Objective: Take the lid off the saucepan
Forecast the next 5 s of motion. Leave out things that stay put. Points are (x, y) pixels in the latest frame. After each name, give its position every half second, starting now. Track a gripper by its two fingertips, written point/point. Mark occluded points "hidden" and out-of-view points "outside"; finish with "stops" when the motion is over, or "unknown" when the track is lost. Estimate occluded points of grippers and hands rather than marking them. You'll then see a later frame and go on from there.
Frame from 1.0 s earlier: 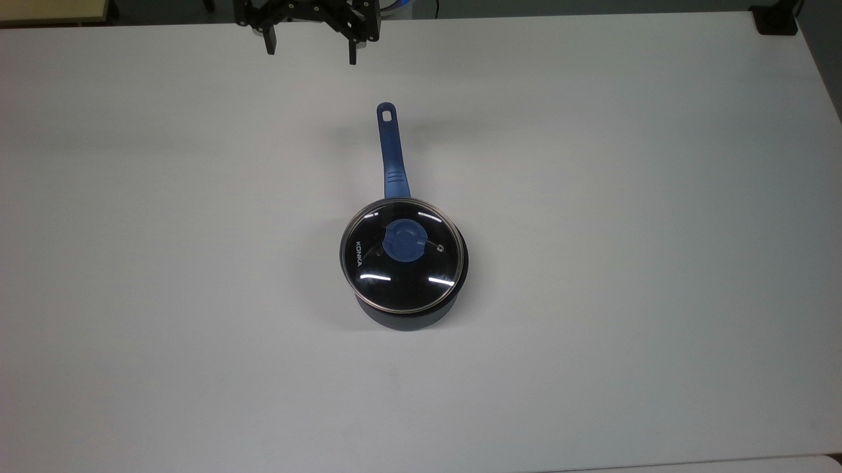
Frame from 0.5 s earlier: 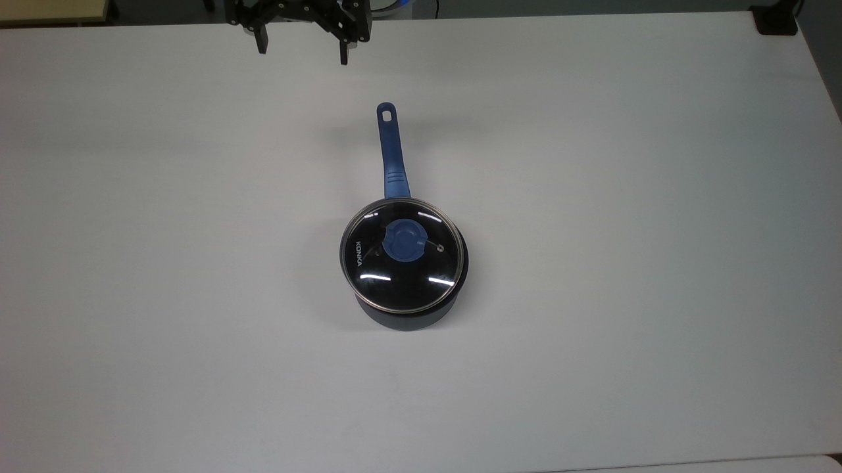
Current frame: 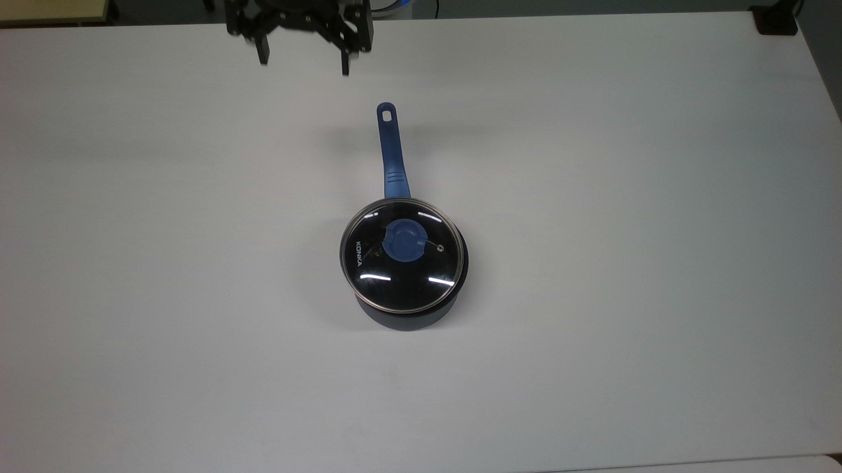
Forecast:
glass lid with blue knob: (403, 254) (403, 254) (403, 254) (403, 254) (402, 253) (393, 253) (349, 247) (270, 215) (277, 184) (300, 192) (305, 191)
black two-finger gripper: (263, 63)/(346, 74) (309, 148)/(383, 159) (360, 213)/(430, 225) (370, 237)/(436, 248) (374, 238)/(432, 251) (375, 239)/(421, 250) (330, 232)/(375, 245) (248, 201)/(293, 213) (258, 174)/(299, 179) (276, 179)/(322, 182) (262, 176)/(321, 174)

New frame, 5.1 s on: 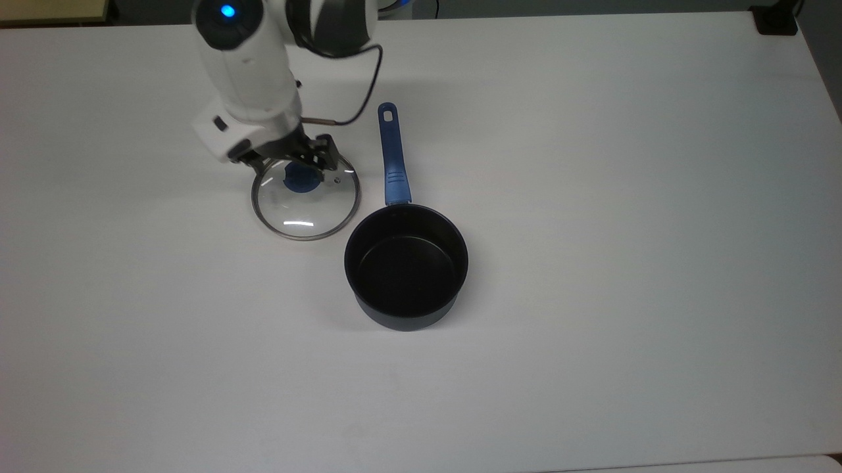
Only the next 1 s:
black two-finger gripper: (261, 176)/(321, 173) (232, 126)/(306, 133) (292, 85)/(372, 91)

